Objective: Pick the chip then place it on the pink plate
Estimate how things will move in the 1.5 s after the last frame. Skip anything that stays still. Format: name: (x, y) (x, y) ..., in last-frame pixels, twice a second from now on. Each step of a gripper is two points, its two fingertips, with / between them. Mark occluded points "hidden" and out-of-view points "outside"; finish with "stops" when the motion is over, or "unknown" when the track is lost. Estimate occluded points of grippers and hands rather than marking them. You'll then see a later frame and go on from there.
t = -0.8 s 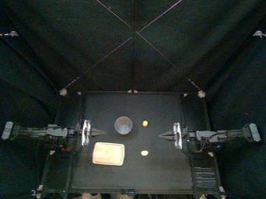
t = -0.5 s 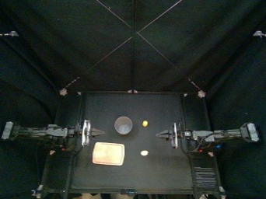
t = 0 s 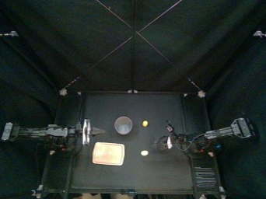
right gripper: (153, 144)/(154, 147) (145, 153)/(148, 157) (142, 153)/(145, 157) (140, 153)/(142, 157)

